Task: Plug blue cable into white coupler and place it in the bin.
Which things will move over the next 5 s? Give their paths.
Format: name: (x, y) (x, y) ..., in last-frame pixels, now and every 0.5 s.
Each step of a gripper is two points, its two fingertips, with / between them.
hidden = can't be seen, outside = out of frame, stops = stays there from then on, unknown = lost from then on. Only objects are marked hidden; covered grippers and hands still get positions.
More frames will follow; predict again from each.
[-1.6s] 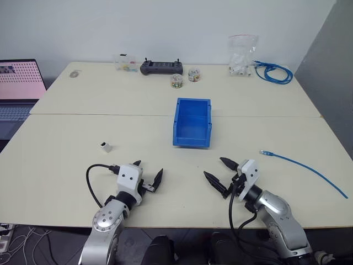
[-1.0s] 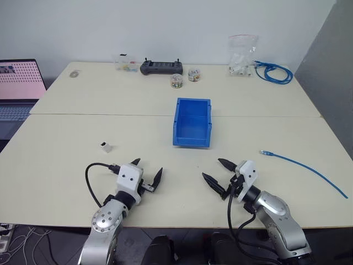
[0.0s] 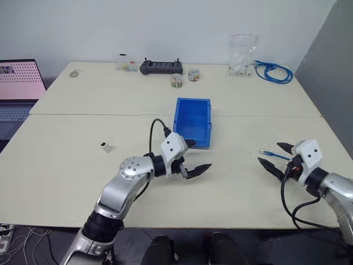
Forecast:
short blue network cable: (306, 168) (306, 168) (305, 167) (266, 173) (212, 181) (203, 179) (203, 179) (203, 179) (217, 167) (232, 155) (250, 126)
left gripper: (197, 142)/(212, 164) (202, 144)/(215, 167) (206, 145)/(218, 170) (177, 162)/(185, 188) (137, 180)/(145, 205) (137, 171)/(146, 196) (153, 168)/(159, 192) (163, 169)/(165, 185) (175, 168)/(177, 177) (186, 166)/(188, 169) (191, 153)/(192, 157)
right gripper: (276, 143)/(258, 157) (274, 147)/(263, 157) (271, 151)/(268, 156) (231, 162)/(230, 166) (177, 174)/(176, 181) (172, 171)/(171, 184) (195, 165)/(192, 188) (205, 165)/(199, 187) (209, 167)/(204, 191) (212, 169)/(208, 195) (205, 157)/(200, 175)

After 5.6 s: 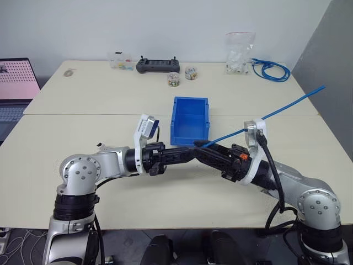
short blue network cable: (258, 120) (259, 120) (257, 121) (255, 122) (252, 123) (252, 122) (252, 121) (253, 122) (258, 127) (262, 133) (252, 141)
white coupler: (106, 147) (106, 147) (106, 147) (106, 147) (106, 147) hidden hidden hidden hidden (199, 179) (200, 179)
left gripper: (197, 150)/(196, 156) (196, 151)/(197, 157) (188, 152)/(190, 158) (148, 149)/(161, 154) (99, 147)/(127, 146) (100, 146)/(122, 145) (100, 145)/(116, 143) (109, 148)/(119, 147) (147, 159)/(154, 163) (185, 171)/(189, 180) (201, 175)/(203, 185)
right gripper: (194, 142)/(191, 151) (192, 145)/(190, 149) (193, 146)/(192, 149) (197, 147)/(195, 150) (198, 147)/(196, 151) (198, 147)/(197, 150) (199, 146)/(197, 150) (200, 147)/(198, 150) (203, 152)/(202, 155) (207, 157)/(205, 161) (202, 166)/(201, 171)

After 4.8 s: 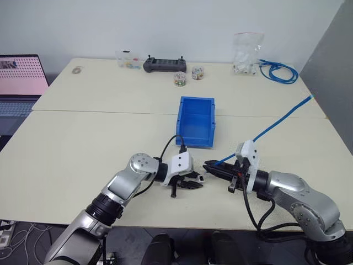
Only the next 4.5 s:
short blue network cable: (258, 137) (243, 147) (242, 139) (236, 144) (232, 147) (222, 144) (222, 146) (233, 137) (245, 113) (232, 67)
white coupler: (200, 179) (199, 180) (199, 181) (199, 181) (198, 182) (197, 183) (198, 185) (200, 176) (202, 154) (194, 111)
left gripper: (201, 175)/(204, 185) (200, 175)/(203, 186) (200, 177)/(201, 188) (200, 177)/(201, 188) (199, 177)/(201, 188) (199, 178)/(201, 188) (199, 179)/(201, 190) (190, 172)/(194, 187) (176, 152)/(184, 174) (168, 116)/(183, 137)
right gripper: (205, 162)/(202, 166) (199, 172)/(198, 177) (199, 167)/(198, 172) (196, 172)/(196, 177) (195, 173)/(195, 179) (194, 175)/(195, 180) (193, 177)/(194, 182) (198, 167)/(198, 172) (203, 141)/(202, 146) (197, 94)/(194, 98)

